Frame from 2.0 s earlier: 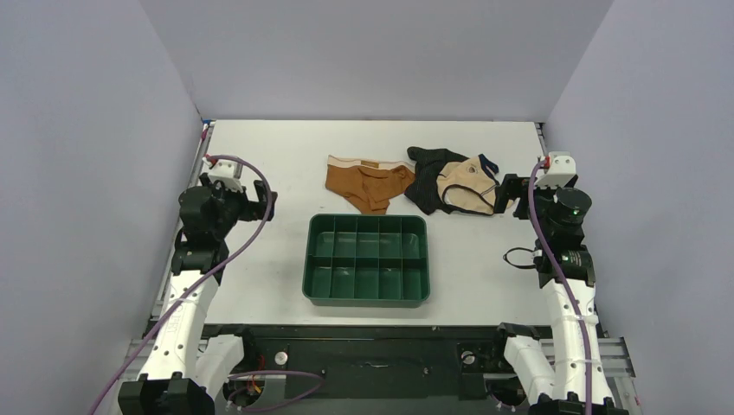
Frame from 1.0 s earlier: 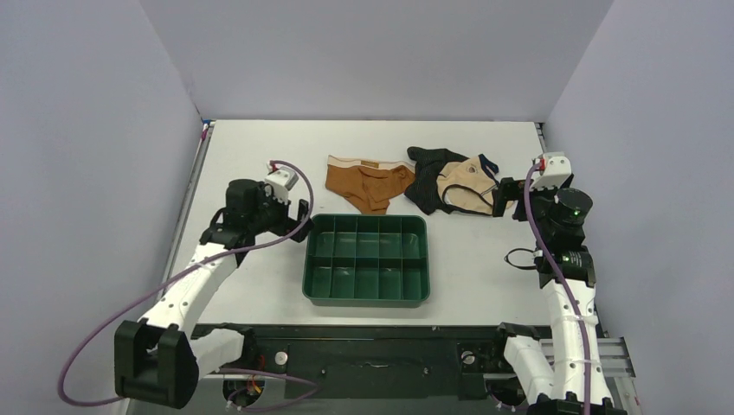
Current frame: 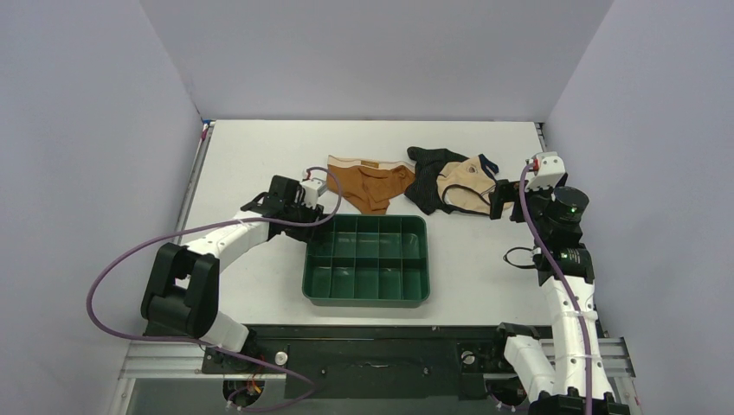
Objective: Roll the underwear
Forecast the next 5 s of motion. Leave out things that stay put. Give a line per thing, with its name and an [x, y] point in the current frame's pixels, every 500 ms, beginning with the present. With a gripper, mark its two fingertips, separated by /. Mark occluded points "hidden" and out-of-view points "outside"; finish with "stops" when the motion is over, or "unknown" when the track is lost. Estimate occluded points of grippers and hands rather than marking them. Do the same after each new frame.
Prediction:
green compartment tray: [366, 260] [329, 253] [294, 235] [263, 222] [259, 208] [260, 203] [262, 199] stops
robot's left gripper: [310, 233]/[319, 237] [295, 228]/[296, 228] [241, 208]/[243, 208] [209, 213]/[211, 213] [203, 212]/[205, 211] [207, 208]/[209, 206] [209, 196]/[211, 195] [218, 183]/[221, 183] [209, 189]/[229, 188] [199, 159]/[233, 158] [315, 182]/[339, 204]
robot's right gripper: [491, 193]/[530, 188] [491, 193]/[530, 188] [491, 193]/[530, 188] [490, 193]/[530, 188] [489, 194]/[528, 188] [489, 194]/[528, 188] [489, 194]/[528, 188] [489, 194]/[528, 189] [488, 195]/[527, 189] [485, 199]/[523, 193] [477, 206]/[511, 198]

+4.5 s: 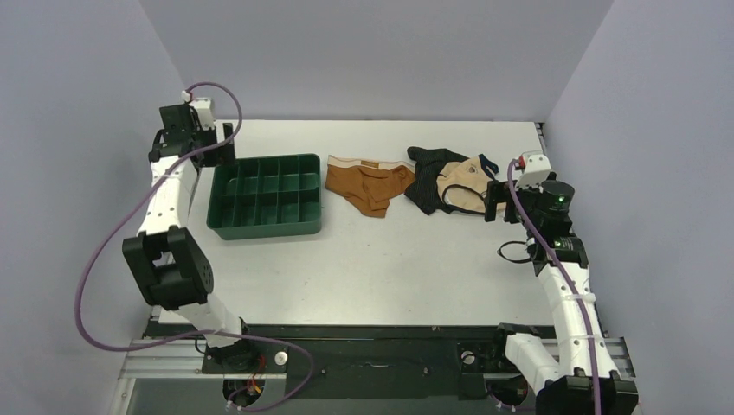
brown underwear with beige waistband: [369, 183] [369, 183] [369, 183] [366, 177] [363, 170] [362, 199] [362, 225] [369, 232] [377, 232] [385, 240] [394, 248]
black underwear: [435, 179] [435, 179] [435, 179] [435, 179] [435, 179] [436, 178] [438, 178] [448, 177] [460, 176] stops
beige underwear with black trim: [471, 187] [471, 187] [471, 187] [471, 187] [471, 187] [472, 187] [472, 186] [482, 181] [494, 175] [497, 173] [500, 170]
robot's left gripper: [200, 159]/[234, 158] [316, 182]/[340, 205] [351, 196]/[370, 217] [360, 189]/[376, 200] [353, 180]/[355, 181] [353, 206]/[355, 206] [340, 230]/[341, 231] [345, 234]/[347, 235] [361, 235]/[362, 236] [380, 244]/[391, 258] [364, 235]/[379, 258]
robot's right gripper: [485, 199]/[523, 193] [477, 206]/[511, 198] [466, 206]/[498, 196] [468, 205]/[501, 195] [467, 207]/[498, 197] [442, 197]/[470, 186] [423, 195]/[446, 183] [455, 190]/[477, 183] [466, 188]/[493, 181] [463, 216]/[490, 205] [439, 236]/[460, 223]

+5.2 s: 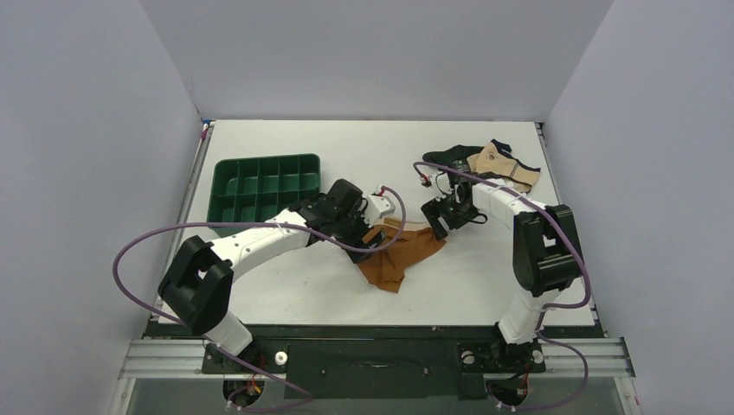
brown underwear with beige waistband: [397, 251] [395, 247] [399, 244] [402, 244] [404, 239] [406, 231] [404, 229] [401, 266] [397, 270] [392, 261] [392, 261]
robot's left gripper: [354, 232]/[370, 256] [335, 215]/[354, 235] [334, 198]/[357, 213] [357, 202]/[377, 208] [370, 209]/[378, 211] [367, 206]/[368, 206] [362, 184]/[363, 185] [355, 240]/[355, 241] [357, 229]/[357, 230] [342, 211]/[363, 224] [338, 203]/[361, 221]
robot's right gripper: [438, 239]/[457, 226] [440, 239]/[450, 232] [448, 231]/[450, 229] [452, 232]/[453, 230] [452, 231]/[454, 229] [458, 221]/[460, 219] [456, 214]/[457, 212] [466, 255]/[467, 252] [462, 247]/[467, 238] [456, 227]/[469, 210] [447, 234]/[462, 220]

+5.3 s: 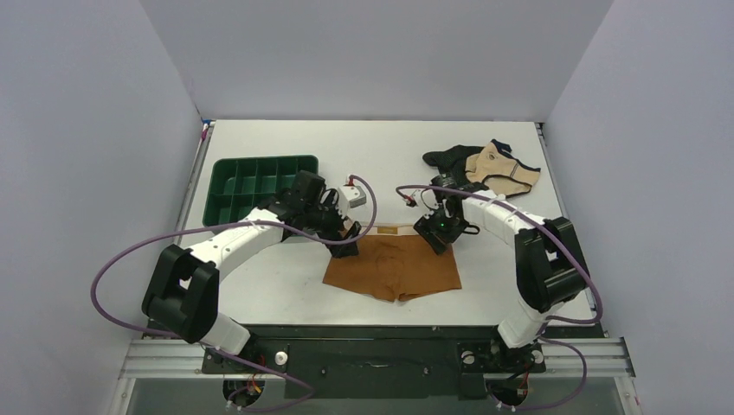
brown underwear with beige waistband: [392, 261] [398, 256] [401, 242] [401, 242] [401, 242] [402, 242] [403, 241] [403, 241] [404, 239] [404, 240] [407, 244]
robot's left gripper: [344, 229]/[359, 252] [334, 245]/[345, 271] [322, 237]/[336, 266] [299, 222]/[319, 244] [285, 216]/[306, 237] [282, 216]/[304, 236] [280, 214]/[302, 234] [278, 210]/[302, 229] [273, 204]/[298, 223] [272, 204]/[298, 222] [274, 208]/[298, 229]
robot's right gripper: [438, 252]/[451, 238] [441, 239]/[453, 225] [424, 196]/[436, 181] [386, 213]/[398, 198] [351, 230]/[361, 217] [342, 236]/[353, 223] [343, 237]/[355, 222] [362, 262]/[370, 241] [363, 298]/[366, 277] [363, 290]/[364, 283] [392, 298]/[392, 295]

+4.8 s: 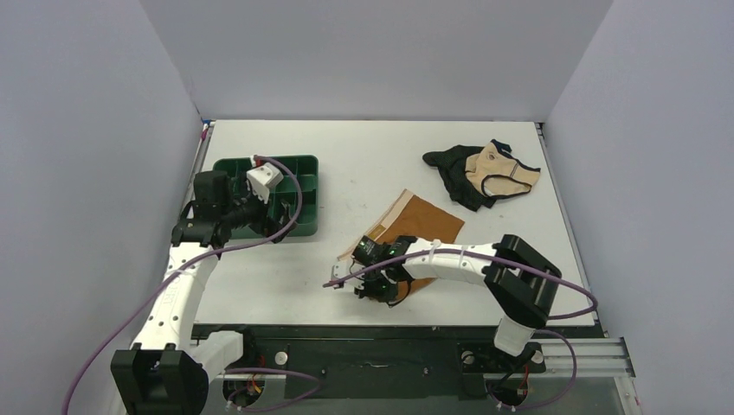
brown underwear with beige waistband: [405, 243] [411, 245] [418, 245] [424, 242] [425, 242] [427, 241] [427, 252] [422, 253] [426, 246] [426, 241] [423, 238]
robot's left gripper: [272, 203]/[297, 223] [298, 217]/[314, 245] [348, 246]/[348, 281] [374, 264]/[368, 291] [379, 271]/[375, 287] [378, 279]/[378, 281] [386, 289]/[386, 291] [377, 271]/[377, 272] [390, 244]/[391, 245] [384, 229]/[385, 230] [380, 220]/[381, 221]
robot's right gripper: [381, 299]/[381, 297] [407, 279]/[407, 276] [423, 272]/[423, 270] [429, 268]/[430, 266] [430, 267]/[431, 266] [434, 270]/[434, 269] [444, 280]/[444, 278] [445, 257]/[446, 255] [445, 232]/[446, 231] [446, 217]/[448, 216] [444, 214]/[446, 211]

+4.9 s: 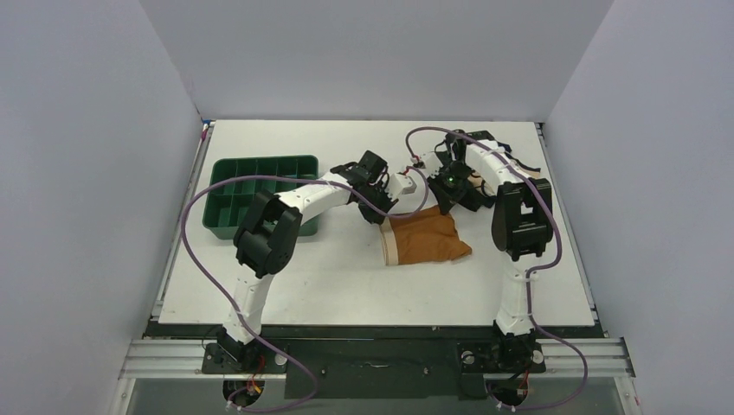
robot's left gripper: [381, 221]/[382, 222] [371, 207]/[386, 227] [362, 198]/[381, 221] [380, 218]/[395, 245] [379, 220]/[392, 250] [380, 233]/[393, 262] [361, 210]/[381, 232] [360, 209]/[384, 226] [359, 206]/[382, 225] [359, 211]/[383, 229] [345, 203]/[369, 220]
robot's right gripper: [443, 213]/[445, 212] [444, 213]/[452, 205] [452, 238]/[462, 229] [452, 250]/[461, 241] [458, 252]/[468, 242] [459, 249]/[470, 237] [441, 234]/[452, 225] [450, 263]/[460, 253] [457, 263]/[466, 251] [451, 252]/[462, 240] [455, 262]/[464, 250]

